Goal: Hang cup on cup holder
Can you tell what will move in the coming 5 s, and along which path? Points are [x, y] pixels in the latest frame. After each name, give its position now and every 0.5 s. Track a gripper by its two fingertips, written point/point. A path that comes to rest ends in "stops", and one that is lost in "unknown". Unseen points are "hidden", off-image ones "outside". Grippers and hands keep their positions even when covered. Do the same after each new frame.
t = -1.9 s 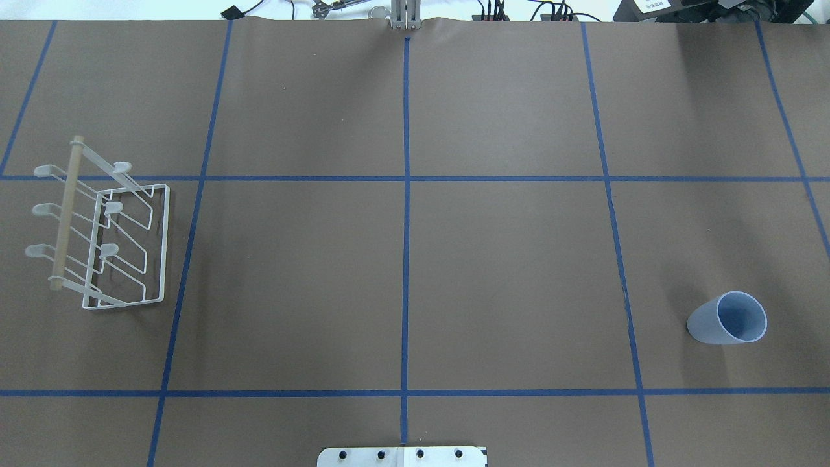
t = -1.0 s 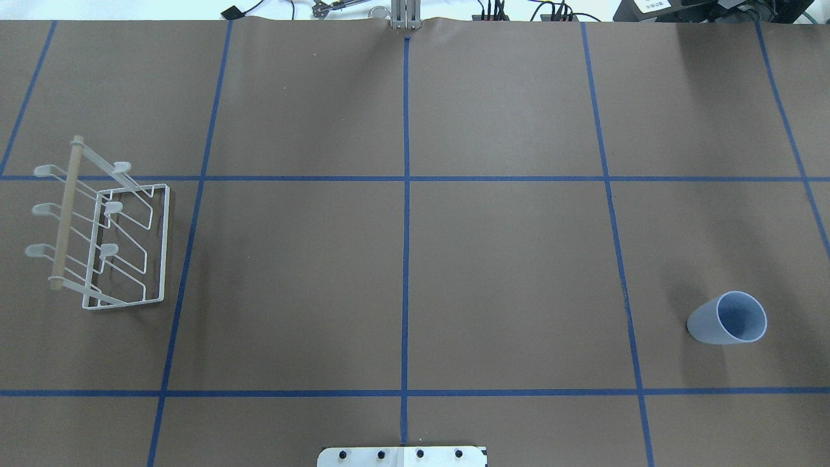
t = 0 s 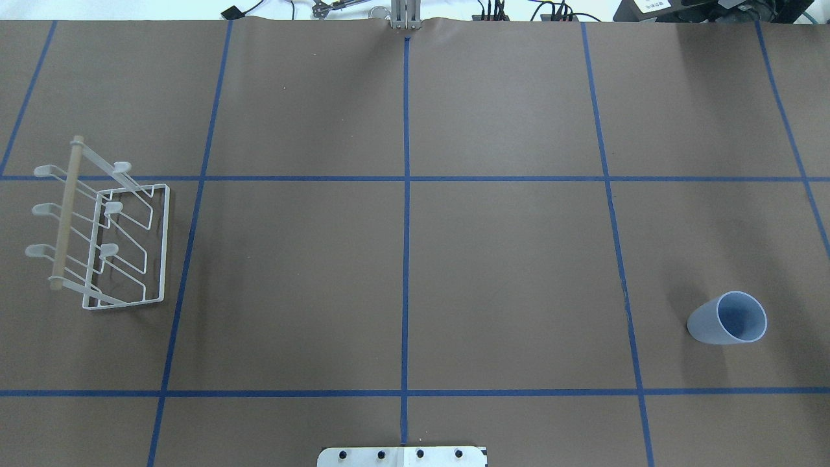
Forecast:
light blue cup: [728, 318] [728, 318] [728, 318] [728, 318] [728, 318] [728, 318] [728, 318] [728, 318] [725, 320] [727, 306] [697, 257]
robot's right gripper: outside outside [792, 218]/outside [780, 275]/outside [779, 311]/[826, 293] [759, 319]/[802, 301] [746, 319]/[788, 303] [740, 321]/[781, 305] [739, 320]/[758, 313] [746, 309]/[748, 308] [731, 267]/[734, 267]

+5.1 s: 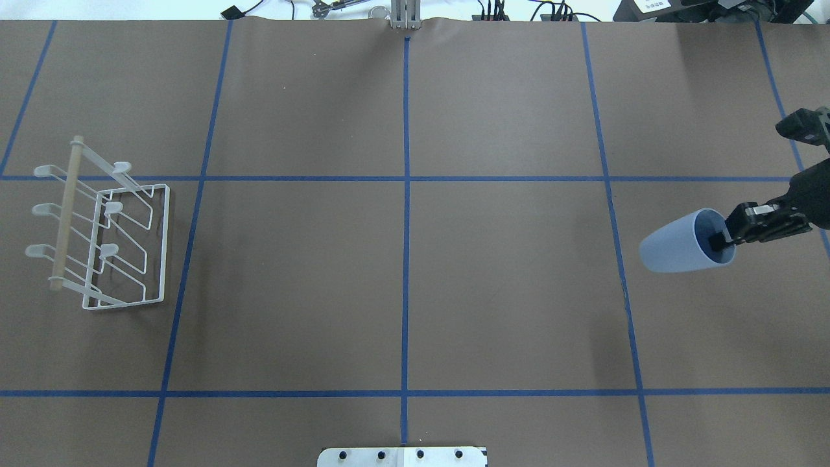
light blue cup: [687, 241] [636, 173] [580, 124] [523, 119] [480, 122] [448, 129] [425, 144] [412, 170] [407, 174] [404, 166] [415, 152]
robot's left gripper: outside outside/[20, 137] [68, 128]/[120, 129] [176, 140]/[225, 124] [260, 169]/[302, 139] [298, 169]/[329, 131] [313, 167]/[339, 120] [323, 158]/[341, 103] [315, 143]/[312, 83] [317, 134]/[302, 66] [339, 134]/[323, 62]
robot's right gripper: [712, 246]/[714, 246] [650, 170]/[652, 171] [607, 135]/[609, 137] [540, 137]/[542, 139] [493, 145]/[494, 147] [460, 149]/[462, 152] [443, 173]/[444, 176] [436, 194]/[437, 196] [433, 200]/[434, 203] [428, 193]/[429, 196] [435, 182]/[436, 185]

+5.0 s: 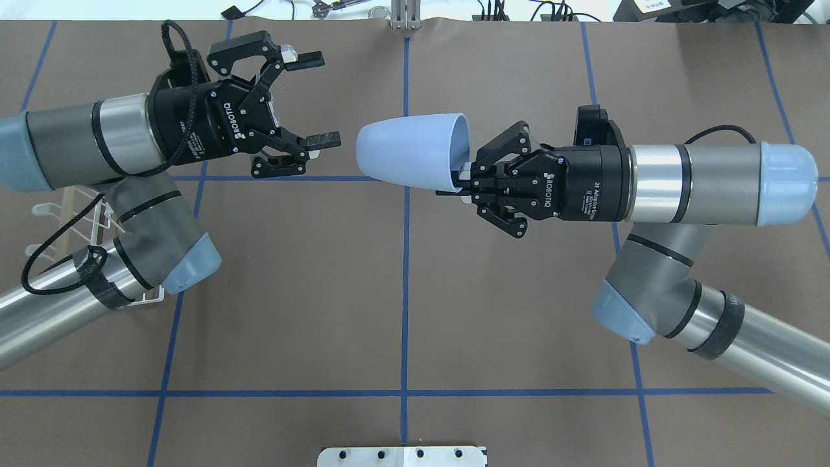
light blue cup: [415, 152] [416, 140] [407, 140] [403, 143] [399, 145] [401, 144] [402, 134] [387, 100] [342, 59] [277, 58] [186, 58]
robot's left gripper: [339, 134]/[323, 62] [349, 141]/[334, 70] [356, 144]/[341, 72] [368, 155]/[354, 82] [379, 164]/[365, 90] [385, 158]/[375, 100] [384, 152]/[375, 92] [354, 99]/[345, 40] [301, 64]/[312, 22] [208, 45]/[242, 28] [96, 34]/[144, 38]
robot's right gripper: [435, 182]/[436, 185] [437, 169]/[437, 173] [427, 172]/[427, 176] [421, 176]/[421, 180] [418, 177]/[418, 181] [417, 174]/[417, 184] [433, 142]/[429, 202] [478, 120]/[471, 184] [532, 138]/[531, 179] [583, 136]/[599, 148] [636, 131]/[670, 127]

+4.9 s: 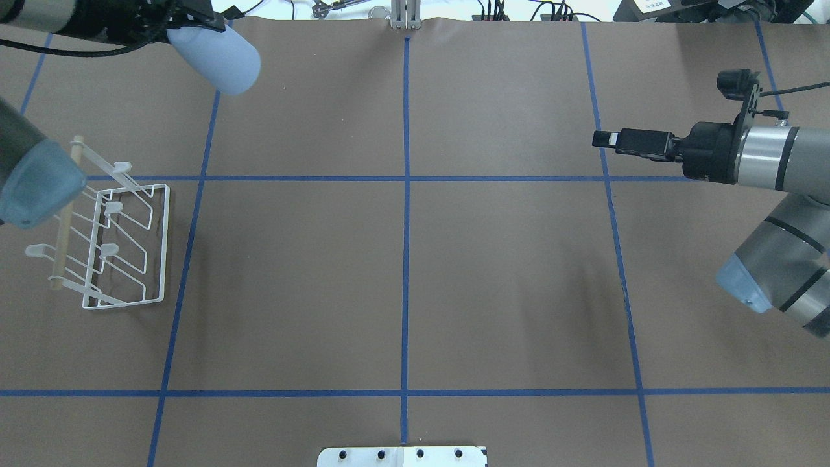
light blue cup: [215, 54] [119, 74] [90, 118] [98, 134] [102, 140] [110, 144] [114, 146] [116, 156] [141, 179] stops
robot's left gripper: [124, 28]/[168, 27] [58, 60]/[108, 68] [63, 98]/[111, 100] [73, 115]/[118, 115] [74, 119]/[120, 117] [82, 123]/[126, 120] [85, 132]/[127, 127] [87, 136]/[128, 131] [84, 136]/[138, 128] [30, 139]/[86, 138] outside
robot's right gripper: [620, 134]/[650, 134] [674, 121]/[713, 110] [701, 110]/[741, 98] [703, 111]/[744, 98] [705, 111]/[745, 101] [706, 110]/[747, 101] [707, 111]/[747, 101] [708, 111]/[748, 101] [707, 110]/[748, 100] [728, 94]/[773, 88] [766, 104]/[817, 98]

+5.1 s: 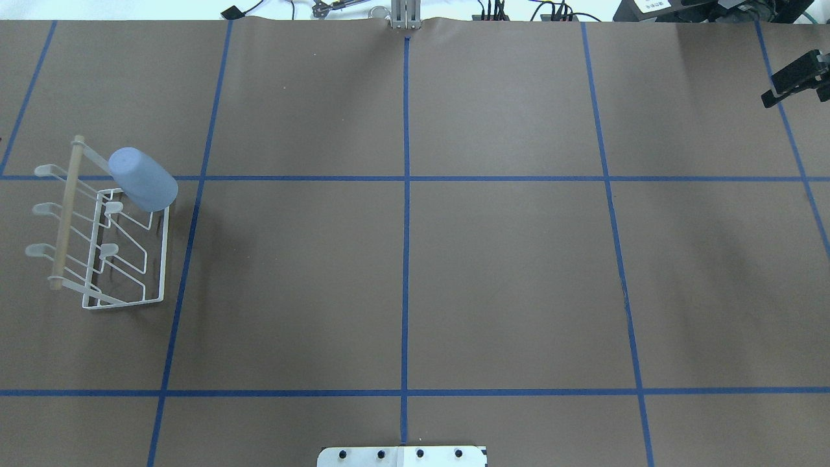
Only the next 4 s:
robot's right gripper: [775, 116]/[825, 110] [790, 138]/outside [791, 141]/outside [795, 145]/outside [805, 150]/outside [817, 150]/outside [821, 152]/outside outside outside

